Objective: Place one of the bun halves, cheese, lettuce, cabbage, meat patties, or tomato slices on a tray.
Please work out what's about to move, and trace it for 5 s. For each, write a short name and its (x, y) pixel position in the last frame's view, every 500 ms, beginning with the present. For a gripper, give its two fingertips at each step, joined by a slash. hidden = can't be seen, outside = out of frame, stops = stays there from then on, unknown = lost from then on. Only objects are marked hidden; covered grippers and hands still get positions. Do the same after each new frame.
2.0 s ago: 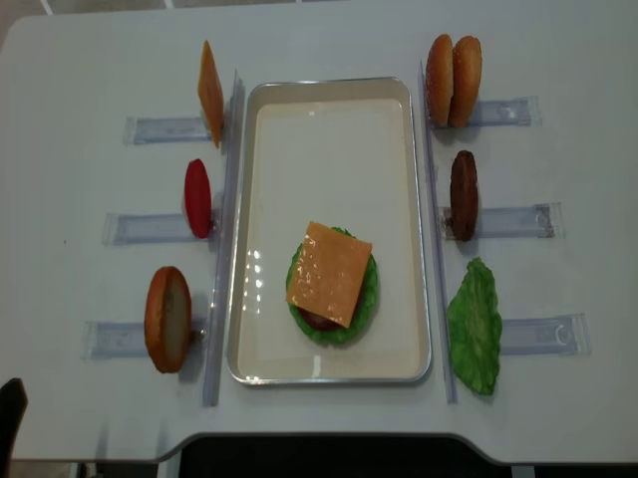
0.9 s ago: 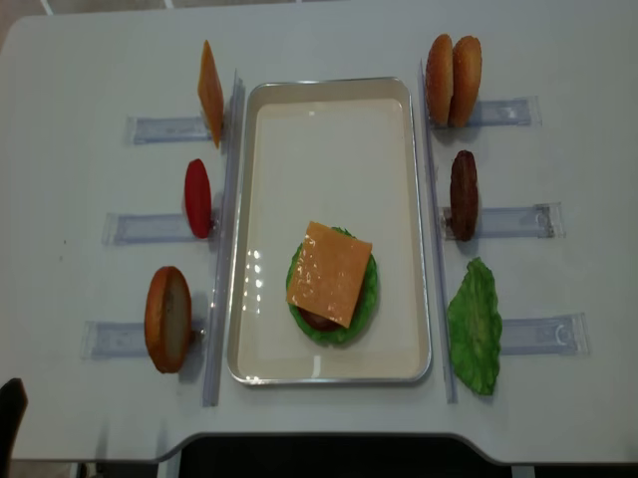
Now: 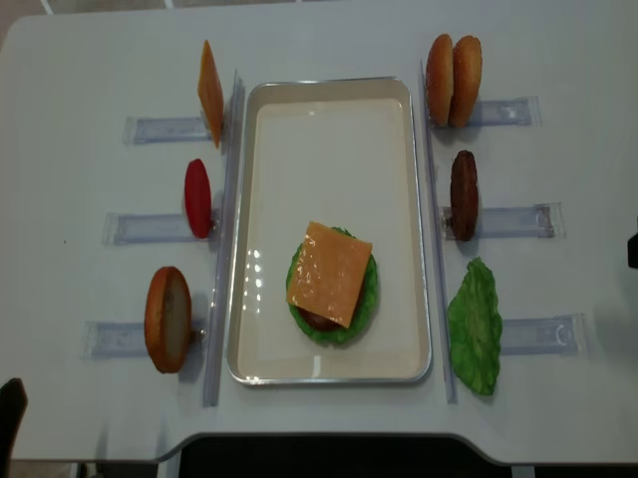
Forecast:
right gripper: (630, 266)/(636, 271) (617, 161)/(636, 167) (602, 83)/(636, 89) (561, 39)/(607, 44) (541, 20)/(586, 23) outside outside outside (415, 41)/(460, 47) (409, 57)/(454, 62) (417, 65)/(461, 67)

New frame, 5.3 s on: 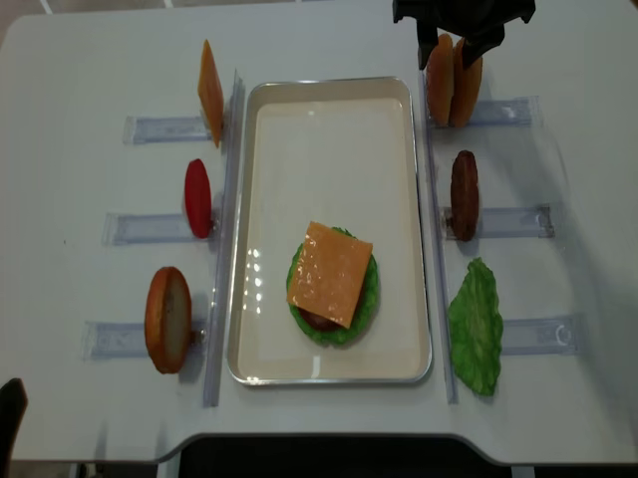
sesame top bun half: (440, 80) (440, 80) (440, 80) (439, 77) (438, 75) (438, 74) (438, 74) (438, 72) (441, 55) (429, 38) (427, 69)
right gripper: (421, 70)/(465, 70) (417, 74)/(462, 73) (412, 88)/(457, 86) (416, 79)/(456, 78) (424, 74)/(453, 72) (429, 73)/(451, 70) (429, 73)/(451, 70) (429, 71)/(451, 68) (433, 53)/(456, 50) (420, 32)/(444, 29) (418, 63)/(441, 62)

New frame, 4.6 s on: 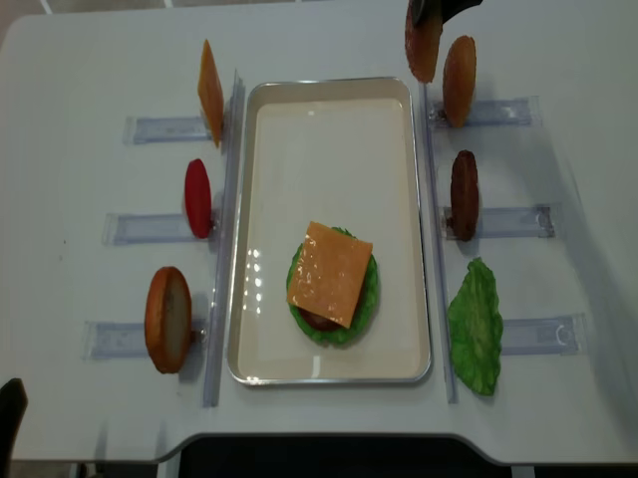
sesame top bun half: (424, 33) (428, 83) (432, 133) (373, 195) (339, 237) (327, 259) (318, 266) (313, 258) (311, 277) (314, 273) (317, 270)
right gripper: (414, 25)/(439, 23) (420, 78)/(442, 78) (426, 131)/(445, 132) (372, 192)/(388, 198) (337, 232)/(352, 240) (325, 253)/(339, 261) (316, 258)/(331, 266) (312, 250)/(327, 258) (309, 267)/(324, 275) (312, 264)/(327, 272) (315, 262)/(330, 270)

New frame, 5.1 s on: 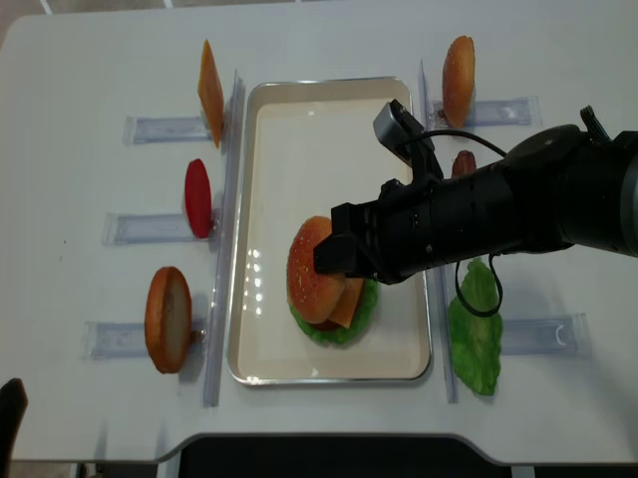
sesame top bun half: (317, 270) (321, 272) (328, 272) stops
right gripper: (315, 262)/(330, 270) (317, 261)/(338, 272) (320, 255)/(353, 271) (346, 206)/(385, 231) (415, 127)/(460, 165) (525, 142)/(561, 169) outside outside outside outside outside

